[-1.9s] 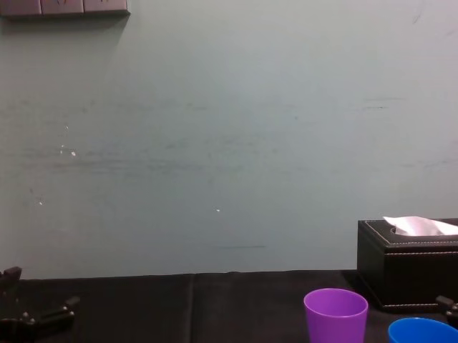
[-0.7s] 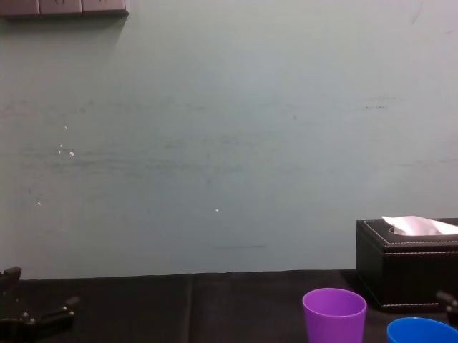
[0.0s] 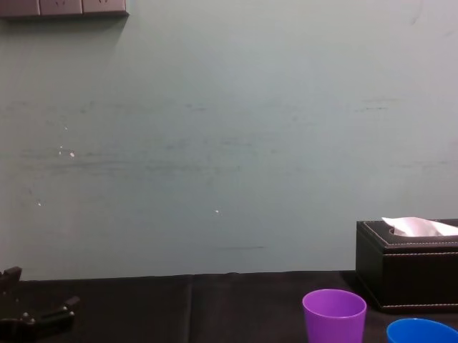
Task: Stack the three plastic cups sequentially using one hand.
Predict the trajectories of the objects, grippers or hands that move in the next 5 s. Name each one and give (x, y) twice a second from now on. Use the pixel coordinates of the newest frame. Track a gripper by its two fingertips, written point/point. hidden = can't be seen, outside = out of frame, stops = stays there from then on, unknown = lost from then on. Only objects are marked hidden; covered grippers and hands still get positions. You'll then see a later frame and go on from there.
blue plastic cup: (423, 333) (423, 333) (423, 333) (422, 332) (421, 331) (421, 332) (422, 332) (423, 332) (426, 327) (422, 289) (396, 273)
right gripper: outside outside outside outside outside outside outside outside (394, 327)/(441, 312) (385, 273)/(433, 261) (360, 253)/(407, 242)

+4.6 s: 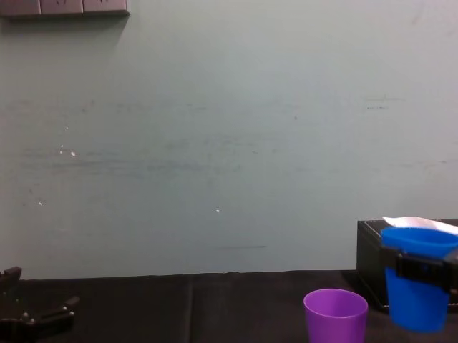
blue plastic cup: (419, 277) (387, 271) (355, 266) (331, 267) (335, 287) (337, 292) (337, 304) (336, 315) stops
right gripper: (382, 256)/(430, 245) (352, 252)/(398, 241) (321, 247)/(367, 236) (298, 250)/(343, 238) (302, 273)/(348, 259) (304, 279)/(352, 263) (306, 273)/(354, 255) (336, 256)/(385, 237) (369, 248)/(420, 228) outside outside

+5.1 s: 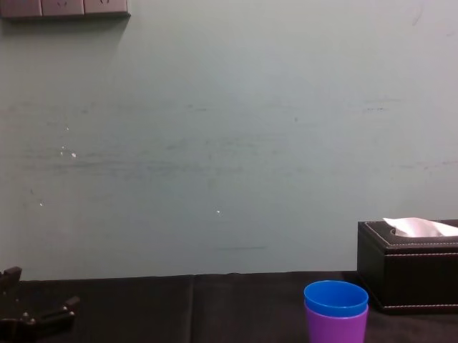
yellow plastic cup: hidden hidden hidden hidden (348, 341) (350, 314) (353, 268) (352, 242) (347, 250) (345, 265) (341, 277)
right gripper: outside outside outside outside outside outside outside (322, 224)/(370, 210) (318, 235)/(364, 220) (316, 252)/(362, 236) (312, 265)/(357, 247)

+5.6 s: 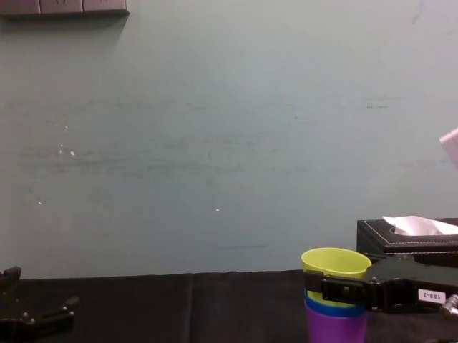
yellow plastic cup: (336, 291) (337, 295) (337, 309) stops
right gripper: (307, 280)/(351, 262) (308, 280)/(353, 259) (324, 267)/(361, 246) (379, 254)/(415, 230) (398, 278)/(442, 255) (409, 293)/(457, 270) stops

